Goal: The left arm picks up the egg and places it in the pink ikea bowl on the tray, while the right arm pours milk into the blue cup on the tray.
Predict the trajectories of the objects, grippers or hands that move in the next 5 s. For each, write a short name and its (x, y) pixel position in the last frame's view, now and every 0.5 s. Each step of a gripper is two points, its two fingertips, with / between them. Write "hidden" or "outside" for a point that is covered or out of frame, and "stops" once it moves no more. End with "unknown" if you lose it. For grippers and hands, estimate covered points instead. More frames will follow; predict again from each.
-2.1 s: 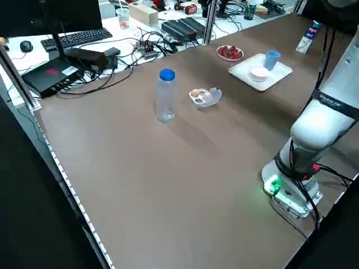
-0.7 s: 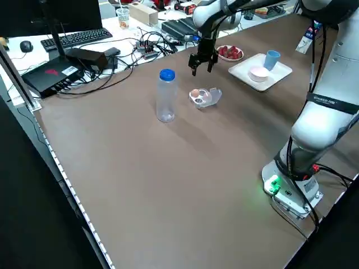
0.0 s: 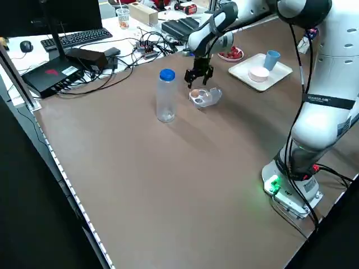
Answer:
brown egg: (195, 93) (195, 93) (195, 93) (195, 93) (195, 93) (195, 93) (196, 93) (196, 93) (195, 92) (196, 83) (212, 72)
left gripper: (190, 87)/(205, 84) (190, 90)/(203, 86) (190, 92)/(202, 89) (190, 94)/(201, 91) (191, 94)/(200, 92) (191, 95)/(200, 92) (192, 95)/(200, 92) (192, 95)/(200, 92) (191, 94)/(199, 91) (192, 86)/(200, 83) (209, 76)/(215, 72)
right gripper: outside outside outside outside outside outside outside outside (311, 24)/(324, 27) (306, 29)/(319, 34) (304, 32)/(316, 36)

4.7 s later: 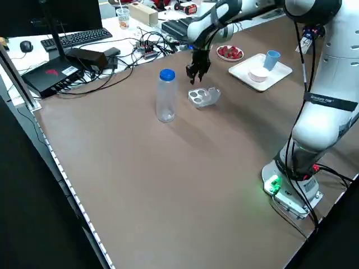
brown egg: (196, 80) (220, 68) (244, 57) (254, 61) (263, 68) (260, 70) (258, 73) stops
blue and white milk carton: (309, 37) (309, 37) (309, 37) (309, 37) (309, 37) hidden hidden hidden hidden hidden (296, 22)
left gripper: (192, 83)/(200, 80) (217, 72)/(223, 69) (242, 60)/(246, 57) (253, 63)/(256, 61) (263, 69)/(265, 67) (260, 69)/(262, 66) (258, 69)/(260, 66) (235, 50)/(244, 46) (222, 36)/(234, 32) (214, 26)/(228, 22) (206, 15)/(222, 13)
right gripper: (305, 31)/(317, 36) (304, 32)/(315, 36) (303, 33)/(314, 37) (303, 33)/(314, 37) (303, 33)/(314, 37) (304, 29)/(314, 33) (304, 24)/(315, 28) (302, 16)/(312, 21) (298, 14)/(308, 19) (294, 15)/(302, 22) (290, 17)/(297, 24)

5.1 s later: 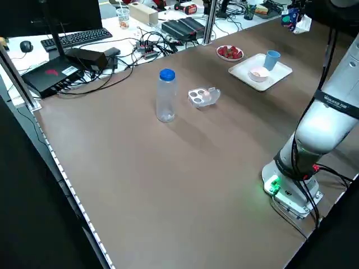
blue and white milk carton: (296, 22) (295, 24) (294, 25) (294, 24) (296, 19) (298, 14) (301, 16) (304, 17) (306, 20) (307, 26) (308, 30)
right gripper: (289, 17)/(296, 24) (289, 18)/(296, 25) (289, 20)/(295, 27) (289, 19)/(296, 26) (291, 14)/(298, 20) (293, 10)/(300, 16) (296, 11)/(305, 17) (299, 13)/(309, 17) (302, 16)/(312, 20) (302, 21)/(313, 25) (303, 25)/(314, 29)

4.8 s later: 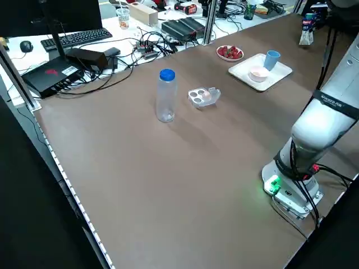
right gripper: (303, 25)/(314, 29) (304, 26)/(314, 30) (305, 28)/(315, 32) (306, 29)/(317, 33) (307, 29)/(318, 33) (308, 30)/(320, 33) (311, 25)/(324, 29) (314, 20)/(328, 24) outside outside outside

